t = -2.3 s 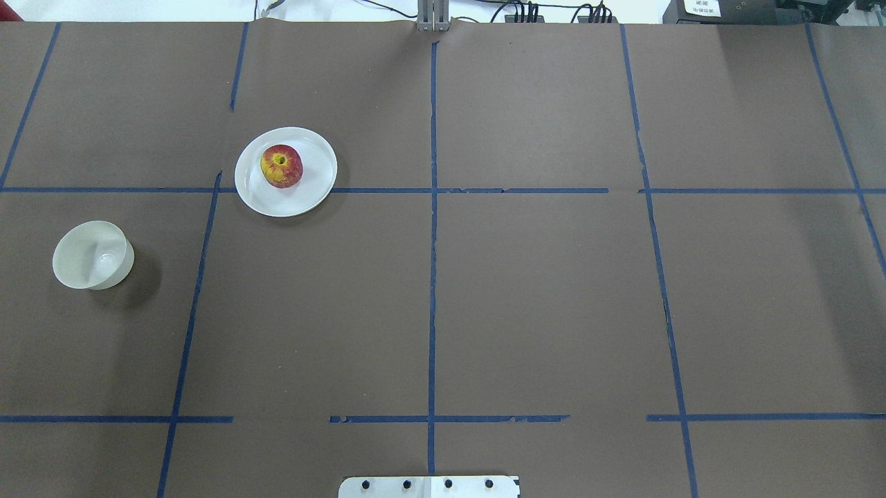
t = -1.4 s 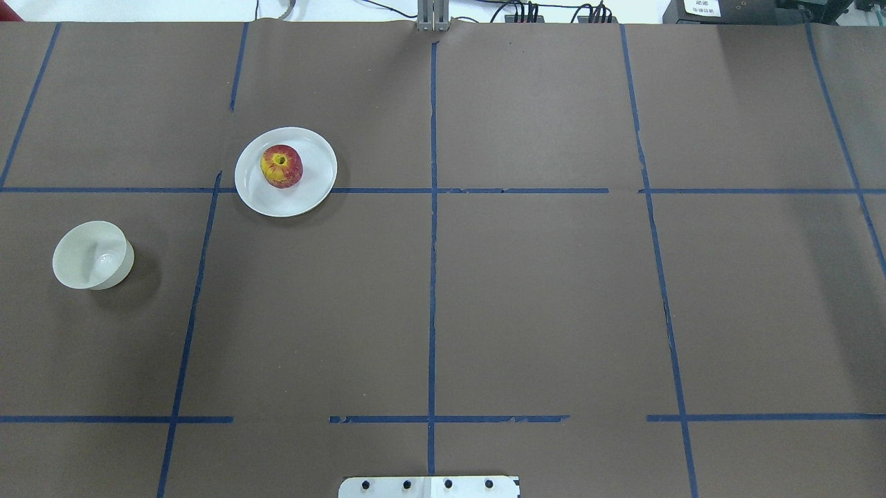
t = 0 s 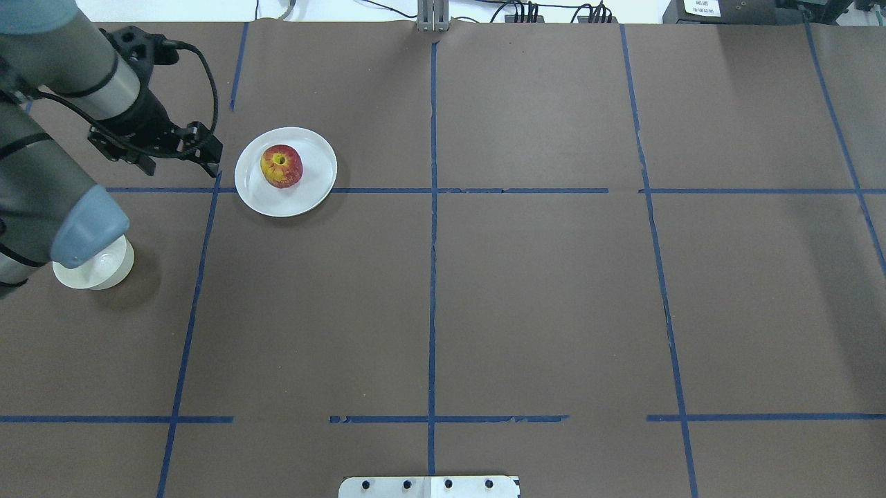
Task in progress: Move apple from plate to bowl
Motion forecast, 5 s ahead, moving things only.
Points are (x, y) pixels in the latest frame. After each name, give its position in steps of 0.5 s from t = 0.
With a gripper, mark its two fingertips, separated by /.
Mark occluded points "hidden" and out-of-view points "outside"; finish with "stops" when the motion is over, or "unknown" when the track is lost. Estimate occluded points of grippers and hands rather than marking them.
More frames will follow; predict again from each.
red and yellow apple: (281, 166) (281, 166) (281, 166) (281, 166) (281, 166) (280, 164) (277, 158) (244, 158) (169, 169) (96, 214) (80, 232)
robot's left gripper: (156, 169)/(214, 172) (222, 171)/(275, 174) (246, 161)/(295, 162) (246, 161)/(295, 162) (251, 158)/(299, 160) (256, 166)/(303, 167) (261, 171)/(302, 171) (242, 147)/(280, 149) (155, 170)/(196, 175) (72, 223)/(112, 229) (55, 242)/(95, 246)

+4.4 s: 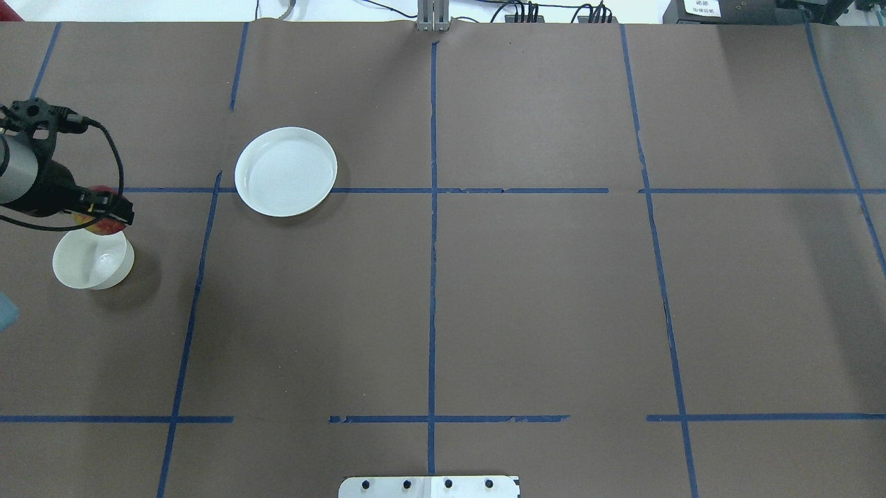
red and yellow apple: (100, 210) (84, 228) (71, 244) (89, 244) (104, 245) stops
robot's left gripper: (87, 212)/(128, 218) (56, 239)/(96, 244) (55, 245)/(95, 248) (57, 246)/(98, 250) (52, 243)/(104, 249) (34, 209)/(85, 222) outside outside outside outside outside

